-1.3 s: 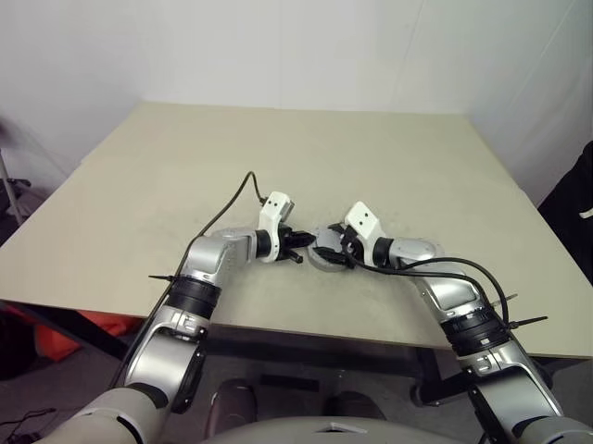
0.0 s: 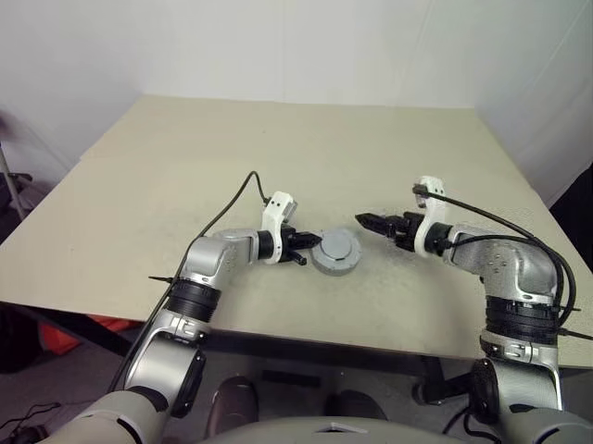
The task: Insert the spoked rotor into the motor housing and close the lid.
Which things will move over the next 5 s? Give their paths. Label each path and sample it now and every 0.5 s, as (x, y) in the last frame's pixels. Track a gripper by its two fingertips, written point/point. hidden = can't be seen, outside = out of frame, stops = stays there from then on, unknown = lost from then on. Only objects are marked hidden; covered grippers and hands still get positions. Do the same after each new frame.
round grey motor housing with lid: (335, 253) (335, 253) (335, 253) (333, 246) (326, 220) (306, 176) (280, 168) (271, 179) (271, 183) (206, 200) (179, 210)
left gripper: (322, 240)/(319, 238) (321, 240)/(318, 238) (321, 240)/(318, 238) (314, 233)/(311, 233) (285, 205)/(282, 209) (242, 160)/(242, 177) (259, 159)/(265, 184) (266, 155)/(269, 182) (270, 165)/(269, 186) (203, 182)/(205, 202) (162, 188)/(166, 207)
right gripper: (355, 216)/(360, 221) (345, 225)/(352, 237) (333, 239)/(340, 258) (327, 236)/(333, 252) (324, 208)/(329, 225) (305, 164)/(310, 183) (277, 155)/(283, 175) (266, 160)/(274, 184) (265, 151)/(276, 185) (278, 158)/(291, 187) (284, 163)/(299, 188)

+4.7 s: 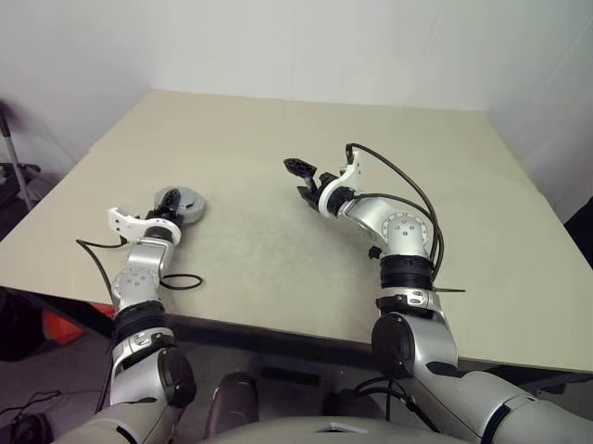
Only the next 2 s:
round grey motor housing with lid: (180, 207) (176, 211) (171, 211) (169, 212) (166, 214)
left gripper: (176, 190)/(180, 209) (147, 182)/(150, 202) (175, 178)/(189, 197) (256, 193)/(282, 210) (263, 203)/(286, 222)
right gripper: (284, 161)/(297, 188) (283, 165)/(299, 189) (308, 183)/(329, 188) (347, 214)/(372, 193) (347, 225)/(372, 203)

